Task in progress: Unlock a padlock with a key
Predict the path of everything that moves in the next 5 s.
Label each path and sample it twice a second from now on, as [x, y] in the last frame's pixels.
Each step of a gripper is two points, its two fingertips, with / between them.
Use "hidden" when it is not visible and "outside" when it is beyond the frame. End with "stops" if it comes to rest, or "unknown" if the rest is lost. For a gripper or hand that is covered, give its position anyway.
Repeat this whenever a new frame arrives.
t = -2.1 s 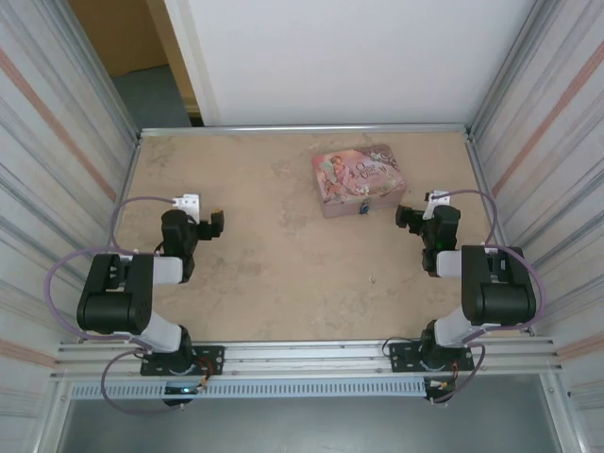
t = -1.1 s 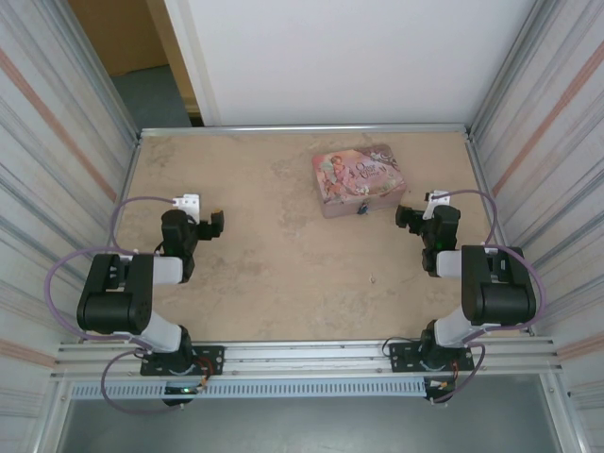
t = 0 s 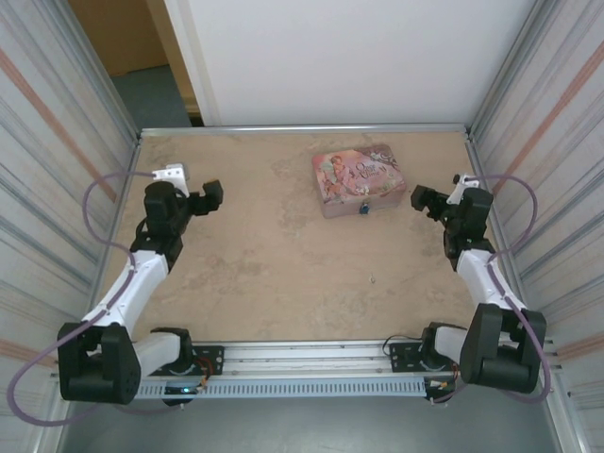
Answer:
pink tin box: [359, 180] [359, 180] [359, 180] [356, 180] [335, 192] [326, 196] [317, 201] stops
small blue padlock: [364, 208] [364, 208] [364, 208] [362, 207] [334, 220] [322, 225] [310, 230] stops
robot's left gripper: [180, 186]/[213, 181] [270, 199]/[297, 196] [308, 185]/[332, 178] [318, 185]/[341, 178] [297, 192]/[322, 184] [277, 194]/[302, 185] [272, 191]/[297, 182] [247, 197]/[273, 190] [231, 234]/[257, 226] [226, 247]/[252, 238] [224, 248]/[250, 239]
robot's right gripper: [421, 186]/[450, 196] [403, 177]/[424, 190] [395, 171]/[413, 184] [383, 175]/[399, 185] [358, 195]/[376, 203] [332, 216]/[352, 221] [339, 212]/[365, 219] [366, 238]/[391, 243] [367, 275]/[384, 277] [369, 279]/[377, 280] [369, 278]/[374, 278]

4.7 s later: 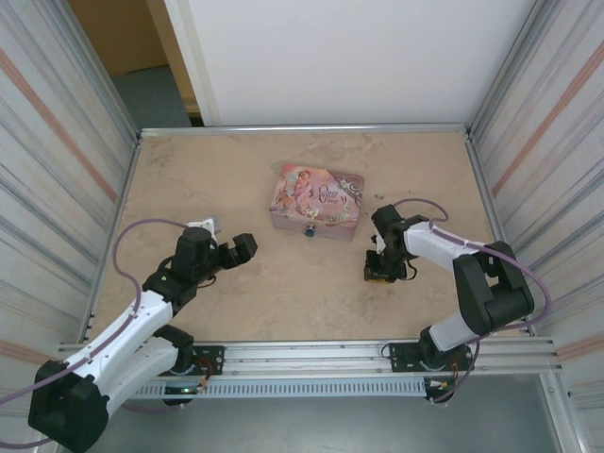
small metal key: hidden hidden hidden hidden hidden [330, 239] [324, 234] [315, 232] [308, 229] stops
robot's left gripper: [225, 247]/[251, 238] [223, 248]/[250, 239] [221, 249]/[248, 239] [223, 247]/[248, 237] [244, 234]/[259, 223] [277, 227]/[290, 216] [296, 233]/[301, 213] [310, 240]/[310, 216] [310, 231]/[308, 212] [307, 225]/[306, 216] [306, 223]/[306, 220]
robot's right gripper: [368, 278]/[375, 279] [371, 278]/[373, 278] [370, 276]/[370, 276] [362, 259]/[362, 259] [347, 236]/[347, 236] [330, 231]/[330, 231] [325, 228]/[325, 228] [312, 221]/[312, 221] stops

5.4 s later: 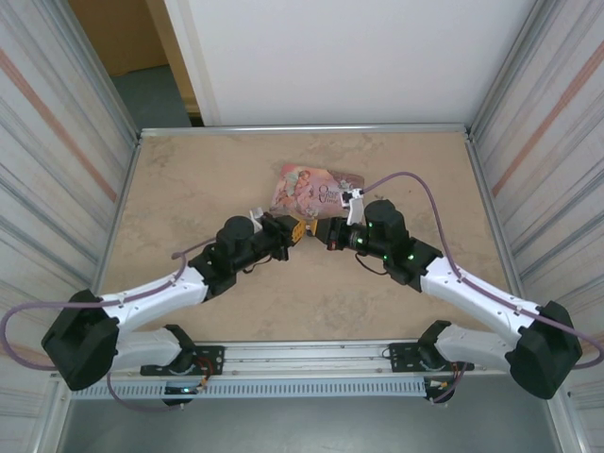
small metal key: [308, 227] [304, 221] [300, 213] [300, 212] [301, 212] [301, 213] [305, 214] [323, 218] [327, 216] [326, 213] [325, 211]
robot's left gripper: [303, 219]/[303, 219] [284, 197]/[284, 197] [294, 196]/[294, 196] [296, 197]/[296, 197] [299, 198]/[299, 198] [298, 196]/[298, 196] [291, 196]/[295, 196] [262, 208]/[277, 211] [260, 244]/[280, 248] [269, 246]/[289, 249] [270, 242]/[291, 244]
robot's right gripper: [312, 222]/[313, 222] [323, 209]/[330, 209] [306, 215]/[310, 214] [300, 215]/[303, 214] [300, 214]/[302, 214] [301, 212]/[301, 212] [308, 213]/[308, 213] [328, 218]/[328, 218] [333, 213]/[333, 213] [332, 205]/[332, 205] [331, 207]/[331, 207]

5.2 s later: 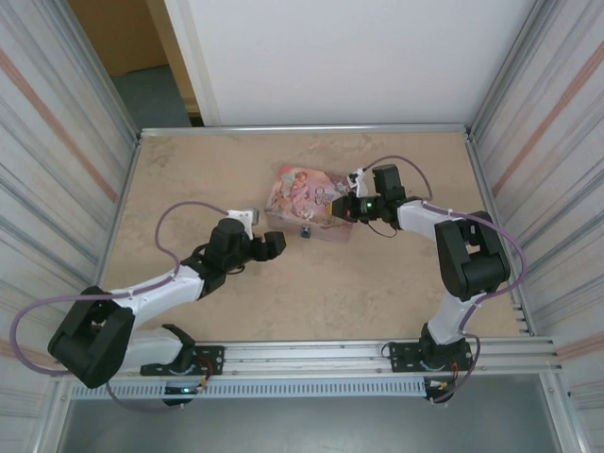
small metal key: [325, 210] [319, 213] [316, 214] [316, 214] [316, 215] [316, 216] [319, 221] [330, 240] [329, 260] [323, 264] [320, 256]
robot's left gripper: [263, 235]/[284, 234] [275, 237]/[293, 239] [286, 240]/[305, 244] [293, 235]/[307, 237] [296, 235]/[308, 235] [299, 235]/[308, 235] [302, 236]/[308, 236] [304, 242]/[309, 241] [309, 242]/[314, 240] stops
robot's right gripper: [327, 210]/[327, 210] [318, 215]/[318, 215] [318, 215]/[318, 215] [318, 215]/[318, 215] [319, 215]/[319, 215] [318, 215]/[318, 215] [320, 220]/[320, 220] [335, 237]/[335, 237] [334, 268]/[334, 268] [327, 267]/[327, 267] [322, 261]/[322, 261]

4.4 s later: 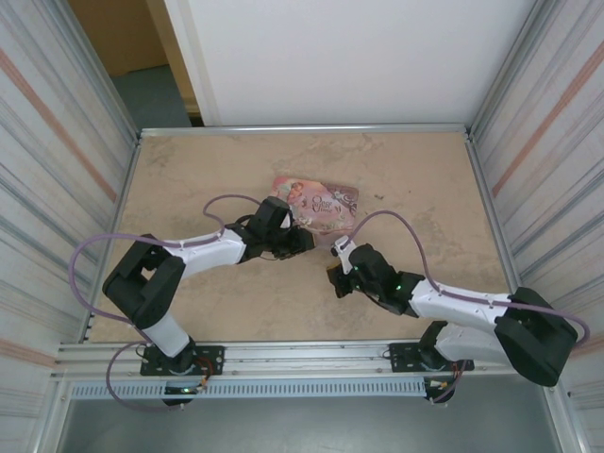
small metal key: [324, 265] [320, 257] [320, 252] [320, 249] [319, 247] [318, 246] [319, 245] [317, 239] [314, 232] [313, 231] [315, 243]
robot's left gripper: [310, 245]/[315, 242] [311, 243]/[316, 240] [312, 242]/[317, 240] [312, 242]/[317, 240] [312, 242]/[317, 240] [312, 242]/[317, 240] [313, 241]/[318, 239] [313, 238]/[318, 236] [311, 230]/[316, 227] [312, 229]/[316, 227] [313, 241]/[318, 238]
robot's right gripper: [328, 268]/[328, 268] [323, 262]/[323, 262] [323, 255]/[323, 255] [323, 254]/[323, 254] [323, 251]/[323, 251] [322, 251]/[322, 251] [322, 249]/[322, 249] [321, 244]/[321, 244] [315, 234]/[315, 234] [315, 234]/[315, 234] [317, 246]/[317, 246]

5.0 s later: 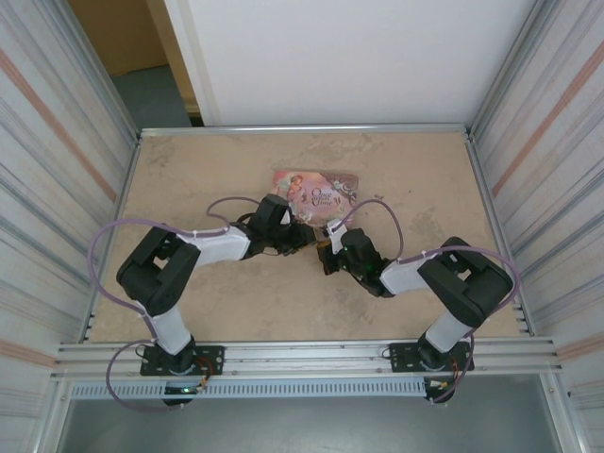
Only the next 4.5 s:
robot's left gripper: [314, 240]/[318, 238] [310, 245]/[320, 239] [282, 238]/[293, 229] [271, 252]/[280, 243] [273, 249]/[280, 239] [284, 252]/[289, 243] [300, 251]/[302, 243] [309, 248]/[310, 242] stops
robot's right gripper: [317, 246]/[317, 246] [316, 249]/[316, 249] [313, 252]/[313, 252] [312, 253]/[312, 253] [311, 255]/[311, 255] [311, 257]/[311, 257] [310, 257]/[310, 257] [310, 256]/[310, 256] [309, 253]/[312, 254] [317, 240]/[331, 239]

